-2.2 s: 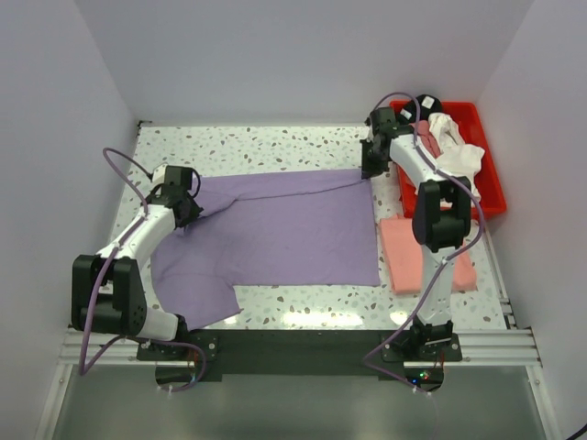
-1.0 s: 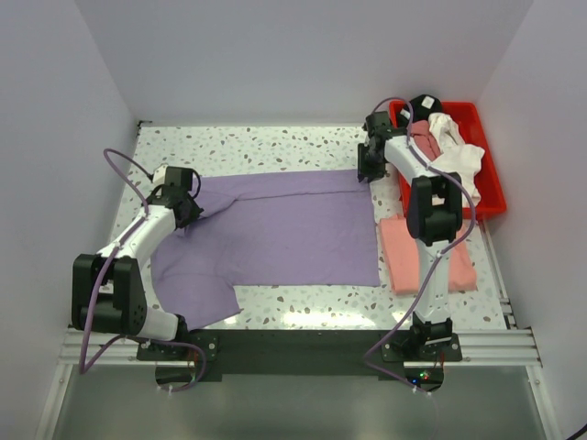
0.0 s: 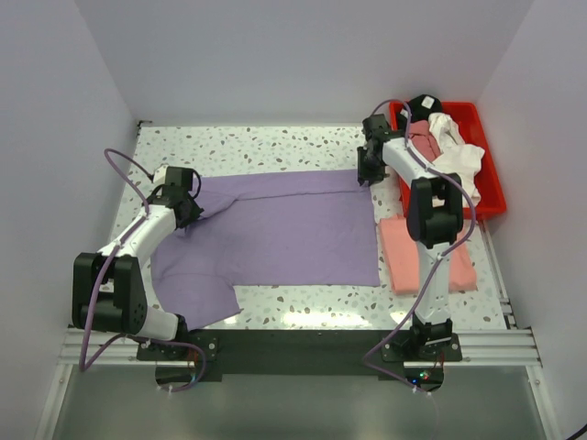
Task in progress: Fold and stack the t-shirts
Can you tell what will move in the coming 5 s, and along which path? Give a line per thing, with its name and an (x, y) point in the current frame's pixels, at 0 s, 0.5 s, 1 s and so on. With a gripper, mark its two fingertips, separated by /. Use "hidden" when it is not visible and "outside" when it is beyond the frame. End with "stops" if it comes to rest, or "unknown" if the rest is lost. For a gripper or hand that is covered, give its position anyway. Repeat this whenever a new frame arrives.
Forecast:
robot's left gripper: (191, 217)/(191, 217) (191, 217)/(191, 217) (191, 217)/(191, 217) (189, 217)/(189, 217) (181, 217)/(181, 217) (177, 220)/(181, 217) (167, 229)/(192, 209) (173, 214)/(195, 196) (169, 202)/(191, 185) (163, 190)/(186, 172) (192, 231)/(216, 214)
robot's right gripper: (362, 184)/(369, 184) (364, 187)/(365, 187) (364, 185)/(364, 185) (366, 177)/(366, 177) (368, 184)/(368, 184) (367, 196)/(376, 196) (351, 187)/(380, 187) (326, 191)/(352, 190) (336, 181)/(362, 181) (339, 174)/(365, 173) (349, 208)/(377, 210)

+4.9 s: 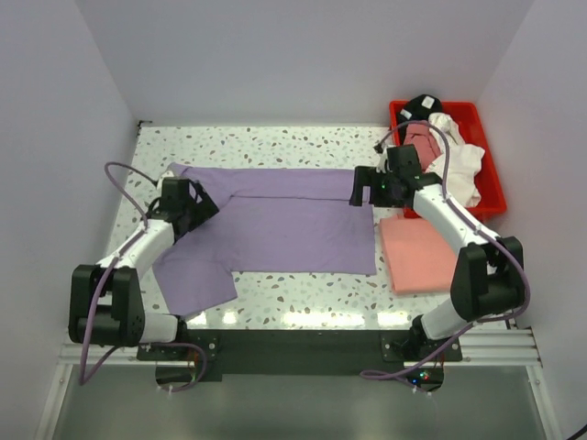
purple t-shirt: (260, 229) (260, 229) (260, 229) (260, 229) (260, 229) (260, 229) (260, 229) (259, 222) (258, 212) (258, 203) (258, 203)
robot's left gripper: (189, 225)/(214, 208) (197, 220)/(220, 203) (205, 206)/(227, 190) (211, 208)/(231, 192) (204, 209)/(225, 193) (205, 209)/(230, 196) (199, 208)/(223, 194) (200, 192)/(224, 178) (196, 174)/(218, 161) (188, 246)/(212, 226) (186, 288)/(207, 263)
robot's right gripper: (350, 202)/(378, 203) (345, 210)/(371, 211) (345, 209)/(371, 210) (344, 209)/(370, 209) (344, 209)/(369, 209) (343, 212)/(369, 213) (337, 195)/(362, 197) (336, 180)/(361, 182) (337, 168)/(363, 169) (349, 196)/(377, 199) (350, 208)/(378, 211)

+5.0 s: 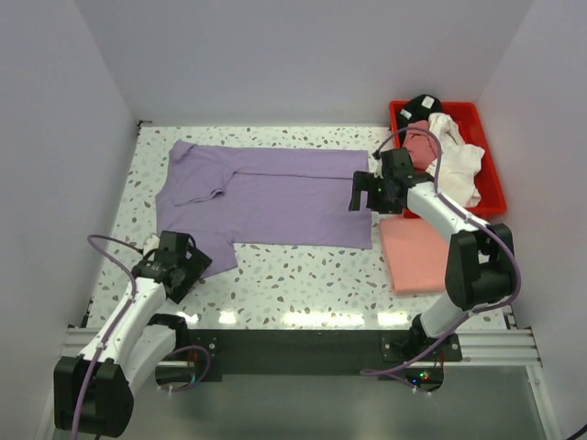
purple t-shirt: (258, 203) (258, 203) (258, 203) (258, 203) (258, 205) (257, 212) (259, 219) (260, 224) (260, 224) (262, 218) (269, 208)
robot's left gripper: (187, 290)/(207, 265) (187, 277)/(202, 256) (193, 270)/(194, 269) (191, 269)/(192, 268) (190, 270)/(190, 269) (186, 276)/(186, 276) (185, 278)/(185, 277) (174, 273)/(174, 273) (179, 265)/(179, 265) (186, 232)/(187, 232) (189, 200)/(189, 200)
robot's right gripper: (350, 208)/(378, 211) (351, 212)/(379, 214) (342, 231)/(371, 229) (350, 245)/(370, 242) (356, 248)/(366, 246) (358, 257)/(358, 257) (361, 273)/(361, 273) (366, 278)/(366, 278) (361, 265)/(362, 264) (366, 241)/(366, 241) (368, 226)/(368, 226)

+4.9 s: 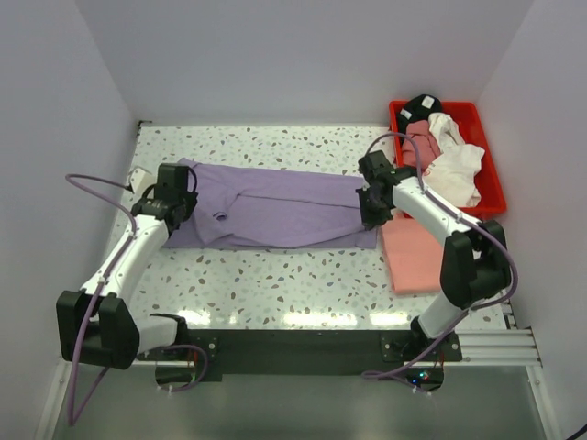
robot's left gripper: (189, 202)/(189, 202) (190, 187)/(190, 187) (193, 177)/(193, 177) (188, 174)/(205, 152) (191, 196)/(210, 173) (203, 205)/(213, 194) (207, 212)/(214, 204) (211, 207)/(211, 207) (213, 192)/(213, 192) (222, 186)/(222, 186) (230, 178)/(230, 178)
robot's right gripper: (368, 228)/(368, 228) (368, 218)/(368, 218) (368, 211)/(368, 211) (360, 197)/(383, 196) (333, 206)/(361, 203) (332, 215)/(359, 212) stops

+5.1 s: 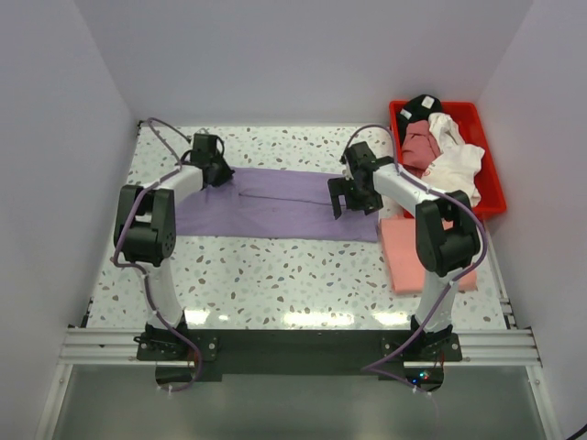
purple t-shirt: (267, 203) (267, 203) (267, 203) (267, 203) (267, 209) (271, 216) (274, 220) stops
robot's left gripper: (231, 176)/(231, 176) (238, 179)/(240, 178) (234, 186)/(258, 178) (213, 189)/(237, 176) (220, 169)/(241, 156) (271, 150)/(292, 142) (282, 150)/(303, 142) (281, 139)/(309, 139) (231, 294)/(259, 289) (241, 308)/(255, 305) (245, 308)/(245, 308)
robot's right gripper: (337, 217)/(365, 213) (339, 218)/(367, 214) (338, 215)/(367, 211) (332, 188)/(359, 186) (326, 221)/(353, 219) (275, 306)/(297, 291) (273, 307)/(297, 292) (292, 271)/(321, 260) (322, 282)/(352, 274) (322, 287)/(352, 281) (317, 298)/(343, 292)

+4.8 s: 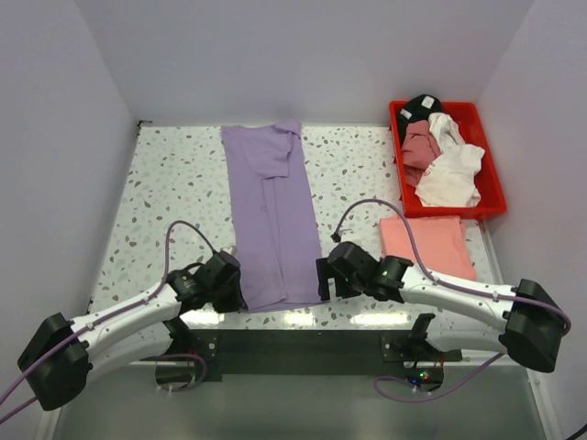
purple t-shirt: (274, 219) (274, 219) (274, 224) (273, 223) (271, 205) (270, 195) stops
robot's left gripper: (246, 307)/(246, 307) (245, 308)/(245, 308) (240, 314)/(240, 314) (245, 315)/(245, 315) (245, 261)/(245, 261) (237, 212)/(237, 212) (234, 200)/(234, 200) (235, 196)/(235, 196) (221, 197)/(247, 185) (216, 244)/(242, 232) (226, 257)/(236, 251)
robot's right gripper: (319, 292)/(348, 286) (317, 305)/(332, 301) (329, 307)/(329, 307) (323, 313)/(324, 313) (311, 251)/(311, 251) (305, 207)/(305, 207) (302, 194)/(302, 194) (301, 191)/(302, 191) (290, 190)/(316, 188) (307, 226)/(332, 226) (309, 236)/(334, 237)

